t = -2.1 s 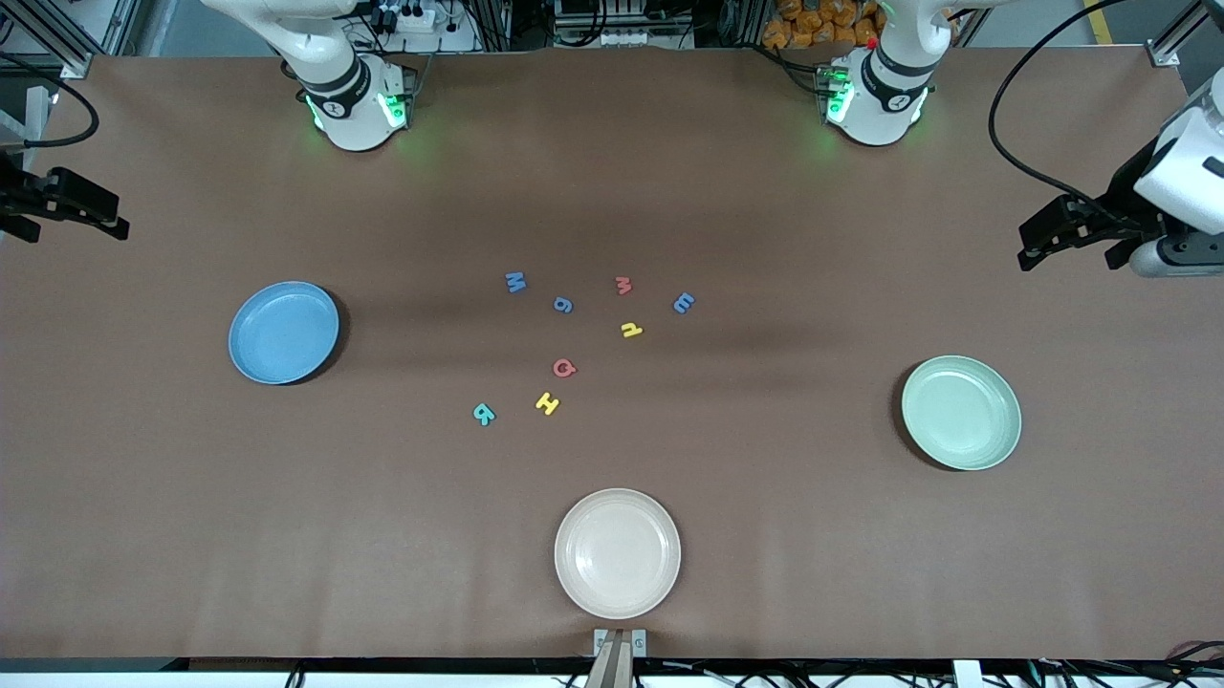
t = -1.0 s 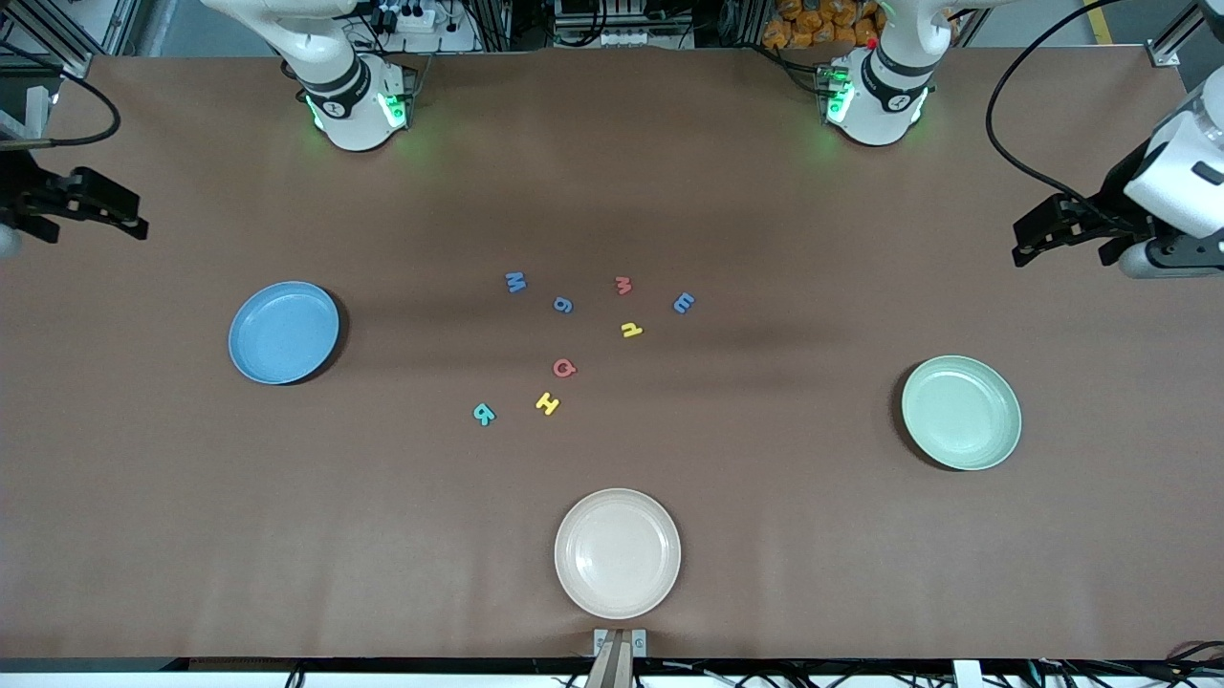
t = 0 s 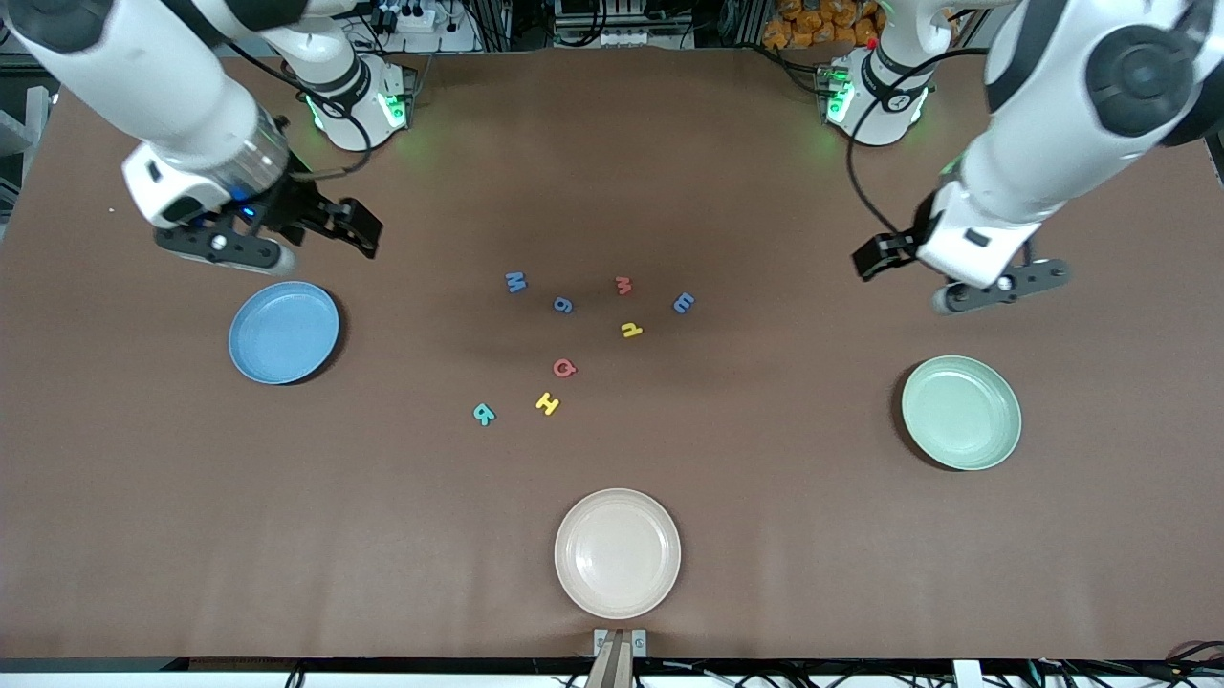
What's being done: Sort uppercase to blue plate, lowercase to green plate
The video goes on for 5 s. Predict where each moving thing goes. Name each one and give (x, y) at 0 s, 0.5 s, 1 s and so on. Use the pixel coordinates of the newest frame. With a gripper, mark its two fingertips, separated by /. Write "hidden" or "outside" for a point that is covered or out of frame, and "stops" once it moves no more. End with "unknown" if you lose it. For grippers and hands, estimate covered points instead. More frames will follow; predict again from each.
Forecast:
robot's left gripper: (866, 276)/(932, 258) (779, 294)/(837, 270) (717, 300)/(767, 276) (683, 297)/(730, 276) (668, 292)/(715, 274) (662, 292)/(706, 273) (664, 305)/(705, 282) (664, 307)/(699, 283) (669, 317)/(701, 293) stops
robot's right gripper: (302, 239)/(368, 251) (352, 279)/(412, 289) (370, 295)/(427, 305) (377, 300)/(433, 311) (393, 308)/(447, 317) (415, 314)/(467, 322) (430, 314)/(481, 321) (436, 311)/(487, 320) (461, 298)/(510, 308) (474, 285)/(522, 296) (484, 287)/(529, 296)

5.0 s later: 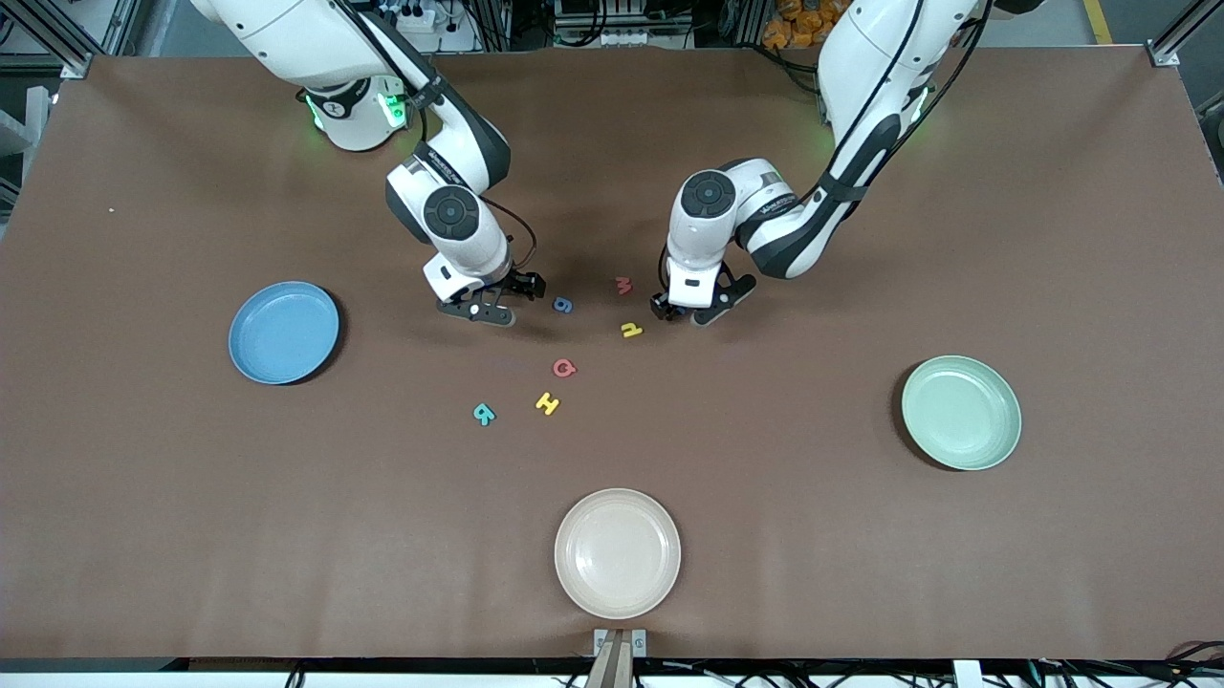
robot's left gripper: (667, 316)/(693, 296) (673, 318)/(689, 307) (735, 349)/(753, 338) (819, 351)/(841, 345) (914, 356)/(937, 356) (958, 361)/(981, 368) (955, 384)/(977, 393) (945, 386)/(997, 405) (877, 371)/(935, 383) (789, 355)/(847, 356) (701, 344)/(754, 335)
robot's right gripper: (484, 287)/(529, 296) (481, 287)/(527, 293) (487, 281)/(531, 286) (498, 278)/(534, 281) (511, 282)/(528, 282) (505, 284)/(522, 285) (467, 304)/(485, 304) (386, 344)/(406, 342) (296, 361)/(316, 354) (272, 341)/(291, 335) (280, 333)/(298, 327)

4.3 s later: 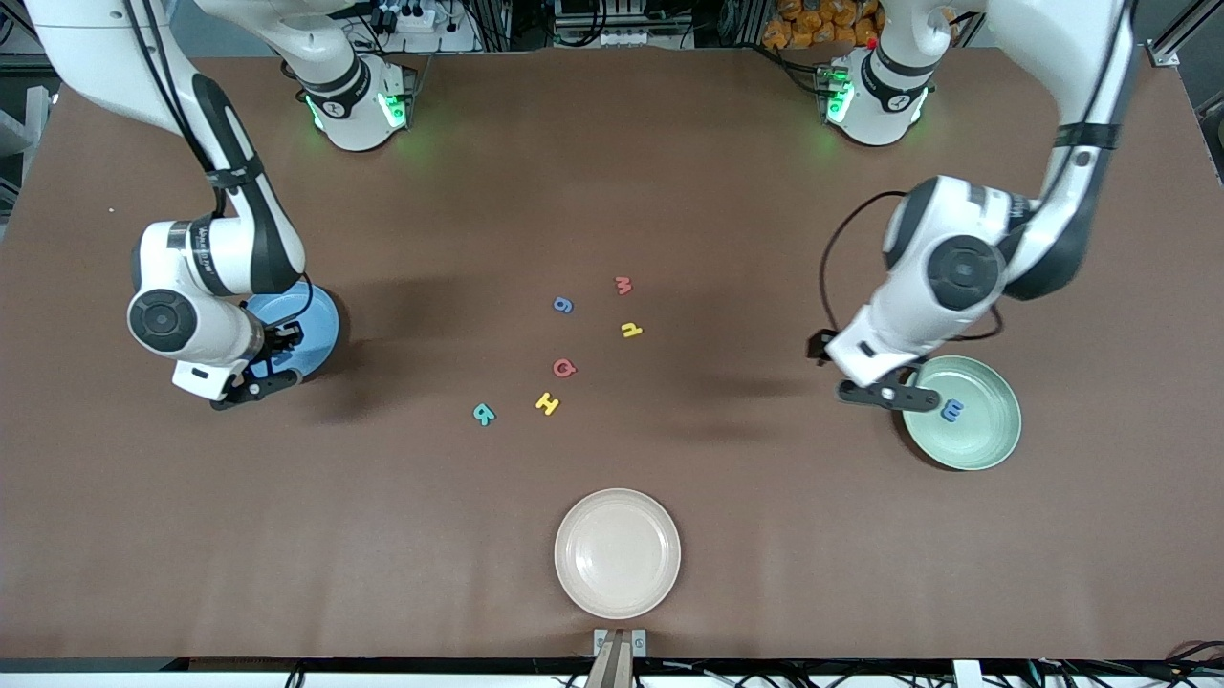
robot's left gripper: (825, 362)/(884, 369) (745, 348)/(801, 344) (666, 341)/(717, 327) (637, 336)/(684, 321) (607, 326)/(652, 312) (606, 332)/(651, 318) (610, 332)/(649, 321) (612, 333)/(648, 322) (617, 332)/(647, 324) (623, 333)/(641, 329) (642, 359)/(661, 354)
robot's right gripper: (270, 353)/(289, 347) (280, 331)/(298, 325) (279, 333)/(297, 327) (273, 334)/(302, 324) (264, 340)/(305, 327) (215, 351)/(265, 336) (149, 347)/(213, 331) (98, 329)/(172, 312) (70, 311)/(149, 295) (77, 305)/(159, 291) (58, 303)/(138, 293)

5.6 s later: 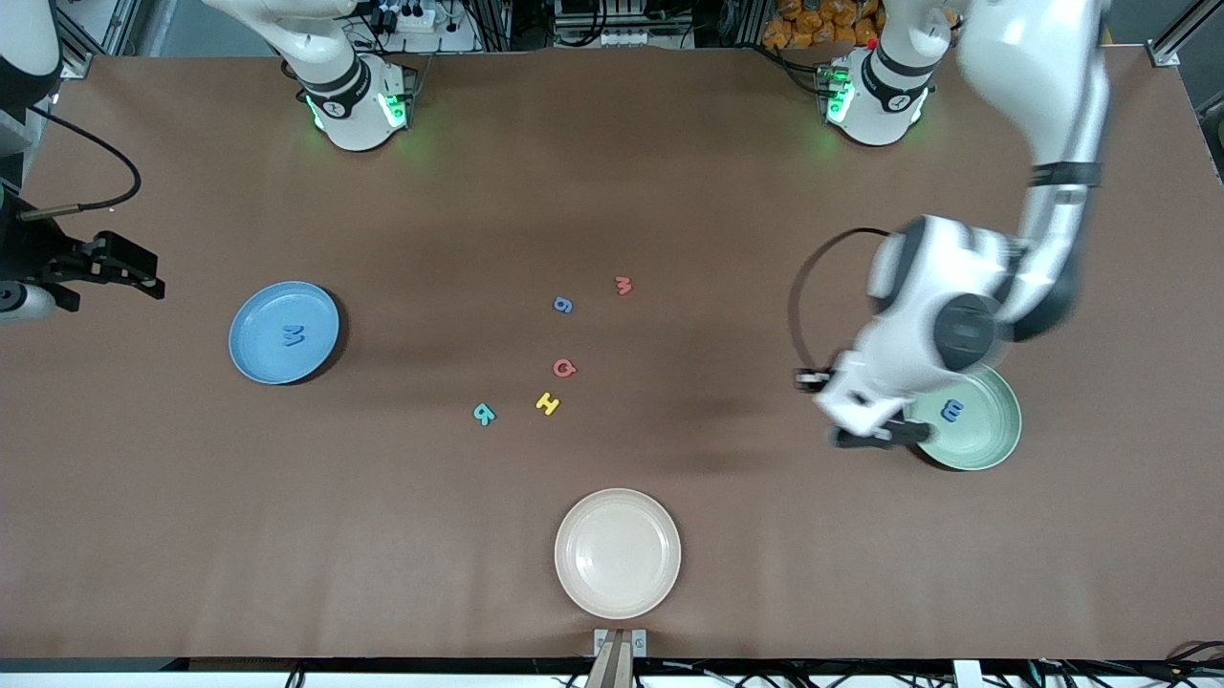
robot's left gripper: (813, 389)/(836, 388) (921, 397)/(943, 401) (937, 393)/(957, 399) (942, 391)/(977, 404) (937, 397)/(988, 414) (908, 401)/(964, 413) (887, 398)/(944, 405) (891, 395)/(950, 400) (888, 389)/(949, 396) (872, 376)/(933, 386) (877, 373)/(937, 382)
robot's right gripper: (83, 303)/(160, 292) (79, 291)/(158, 281) (77, 288)/(152, 278) (71, 287)/(145, 278) (72, 287)/(147, 278) (80, 288)/(154, 277) (157, 282)/(229, 277) (305, 287)/(370, 292) (397, 340)/(455, 346) (445, 370)/(495, 380) (454, 396)/(502, 410)

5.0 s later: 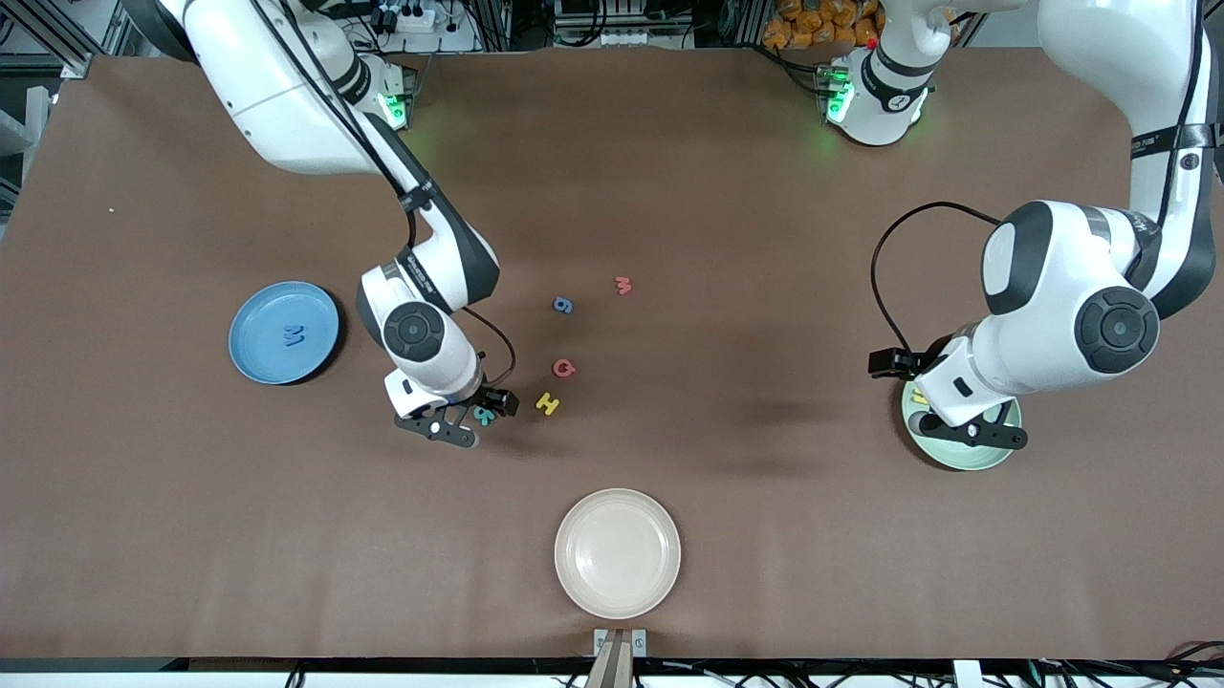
robot's left gripper: (877, 373)/(937, 382) (876, 371)/(936, 380) (876, 371)/(935, 380) (875, 370)/(935, 379) (875, 370)/(935, 379) (875, 370)/(935, 379) (875, 370)/(934, 379) (840, 365)/(900, 368) (746, 336)/(805, 331) (649, 296)/(701, 276) (588, 298)/(630, 269)
robot's right gripper: (454, 396)/(502, 410) (463, 405)/(507, 420) (468, 411)/(496, 420) (468, 418)/(492, 426) (469, 417)/(494, 424) (472, 418)/(492, 424) (468, 416)/(488, 421) (429, 415)/(451, 416) (354, 400)/(377, 397) (288, 382)/(309, 374) (252, 352)/(273, 342)

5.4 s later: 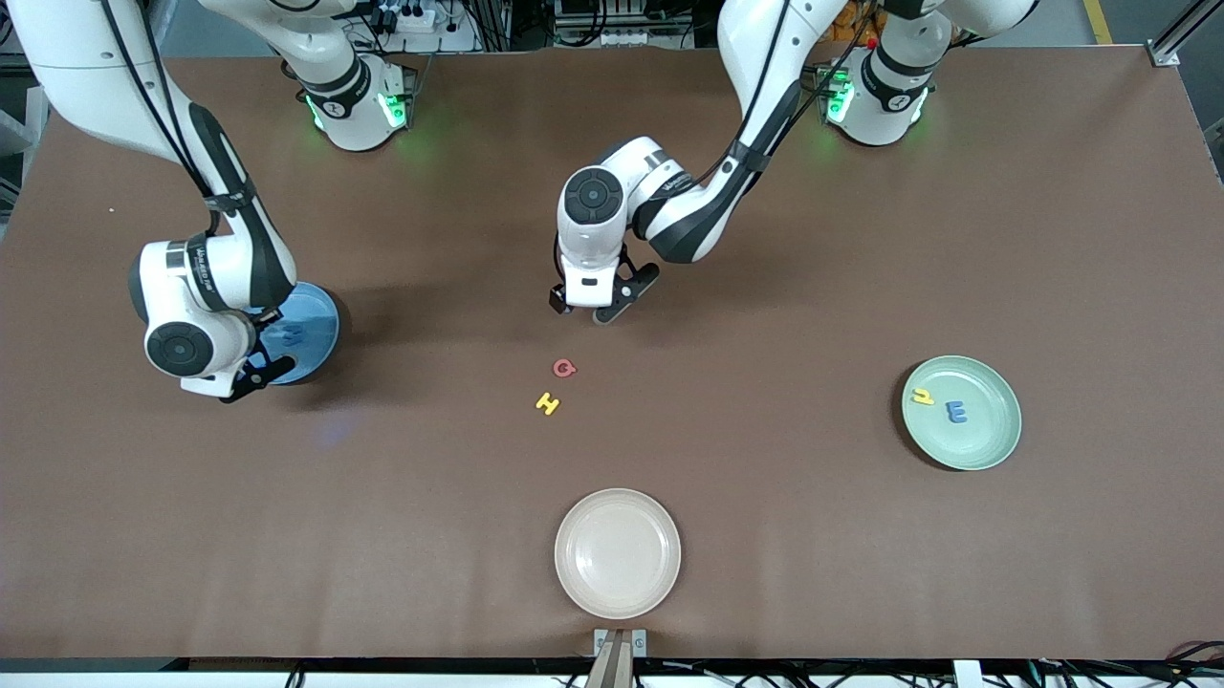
robot's left gripper: (569, 304)/(605, 272) (559, 322)/(586, 285) (552, 321)/(574, 283) (554, 321)/(573, 288) (556, 319)/(571, 293) (557, 312)/(564, 301) (567, 324)/(575, 313) (609, 324)/(620, 313) (710, 315)/(726, 305) (824, 314)/(843, 310) (877, 319)/(895, 318)
robot's right gripper: (244, 332)/(263, 321) (243, 324)/(262, 314) (251, 326)/(273, 316) (241, 336)/(279, 318) (226, 350)/(272, 330) (222, 346)/(270, 325) (208, 347)/(261, 326) (198, 339)/(256, 320) (228, 320)/(292, 306) (307, 308)/(369, 303) (360, 319)/(420, 319)

